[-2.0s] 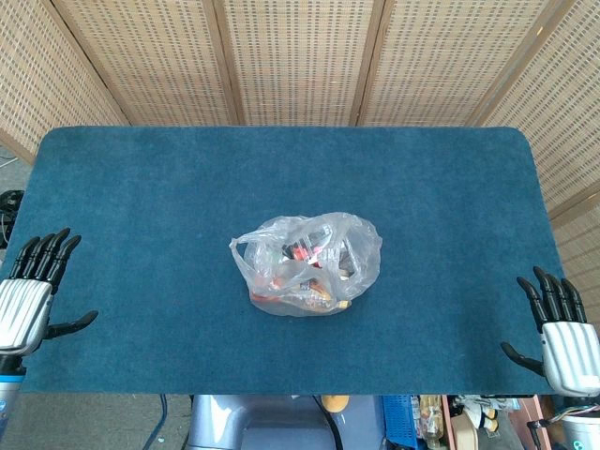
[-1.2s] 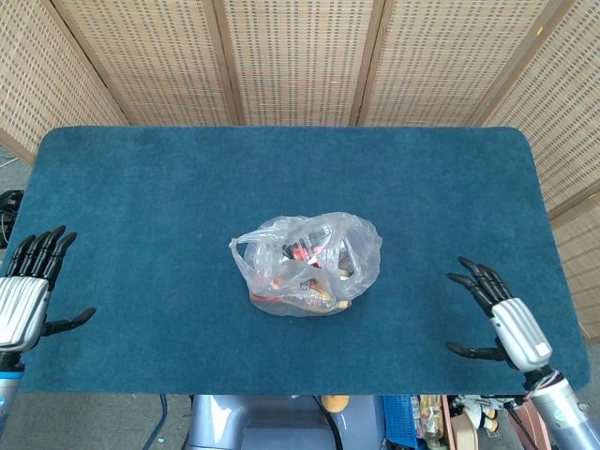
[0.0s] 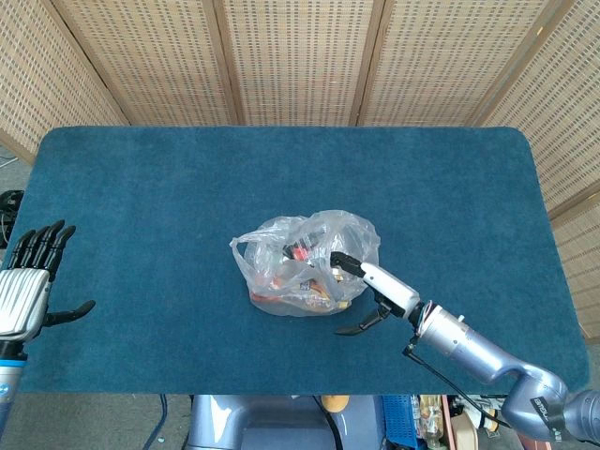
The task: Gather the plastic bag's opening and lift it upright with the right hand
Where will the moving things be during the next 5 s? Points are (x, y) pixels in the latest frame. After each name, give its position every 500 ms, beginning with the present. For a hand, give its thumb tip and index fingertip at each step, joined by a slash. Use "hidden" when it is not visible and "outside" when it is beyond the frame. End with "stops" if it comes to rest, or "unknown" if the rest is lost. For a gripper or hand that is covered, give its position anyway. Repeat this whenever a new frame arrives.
left robot hand: (95, 302)/(75, 227) (95, 302)/(74, 227) (92, 300)/(70, 225) (94, 301)/(73, 226) (97, 299)/(77, 225) (122, 277)/(118, 213) (160, 260)/(180, 211) (201, 265)/(226, 227) (236, 256)/(259, 226) (249, 266)/(256, 258) (257, 256)/(263, 249)
right robot hand: (336, 332)/(314, 270) (311, 314)/(291, 267) (302, 296)/(289, 282) (303, 300)/(286, 289) (302, 303)/(296, 305) (308, 295)/(307, 300) (317, 286)/(315, 292) (321, 281)/(319, 287) (326, 277)/(324, 283) (325, 278)/(324, 284) (324, 282)/(322, 287)

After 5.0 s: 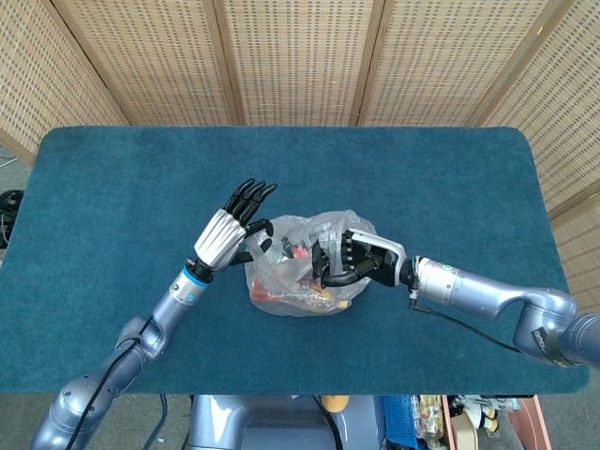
translucent plastic bag with groceries: (308, 263) (308, 261) (309, 259) (309, 256) stops
left robot hand: (257, 256)/(263, 249) (255, 243)/(262, 233) (267, 229)/(247, 151) (275, 215)/(254, 137) (286, 209)/(275, 133) (292, 208)/(289, 130) (298, 205)/(299, 127) (304, 206)/(307, 130) (302, 205)/(306, 132) stops
right robot hand: (324, 282)/(322, 287) (326, 282)/(324, 288) (326, 282)/(324, 287) (325, 274)/(323, 280) (317, 257)/(315, 263) (308, 247)/(306, 251) (303, 237)/(309, 231) (295, 244)/(302, 232) (295, 239)/(285, 232) (292, 238)/(278, 234) (292, 239)/(276, 233)

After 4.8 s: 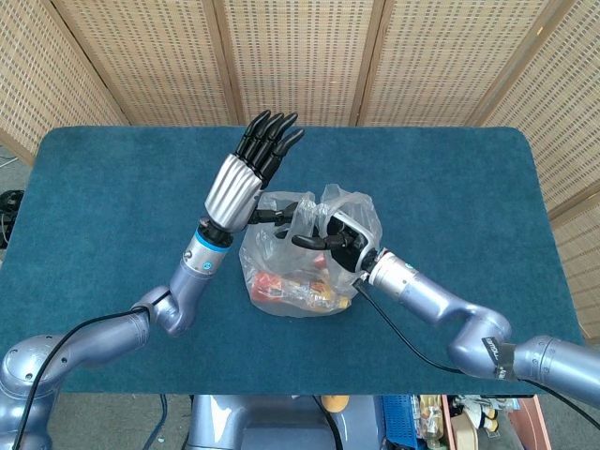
translucent plastic bag with groceries: (308, 252) (309, 252) (309, 253) (309, 253) (309, 252) (308, 251) (308, 252) (309, 252) (309, 251) (306, 244) (301, 234)
left robot hand: (300, 203)/(304, 130) (298, 201)/(301, 126) (296, 198)/(298, 123) (285, 193)/(287, 119) (248, 181)/(245, 107) (168, 183)/(147, 107) (111, 203)/(73, 129) (82, 228)/(38, 156) (59, 253)/(13, 183) (46, 272)/(0, 201) (48, 275)/(0, 203)
right robot hand: (292, 239)/(276, 234) (293, 240)/(277, 232) (296, 238)/(281, 237) (300, 235)/(287, 246) (304, 229)/(291, 243) (302, 223)/(294, 236) (297, 223)/(326, 245) (295, 222)/(338, 246) (292, 218)/(340, 242) (279, 197)/(330, 225) (264, 175)/(320, 207)

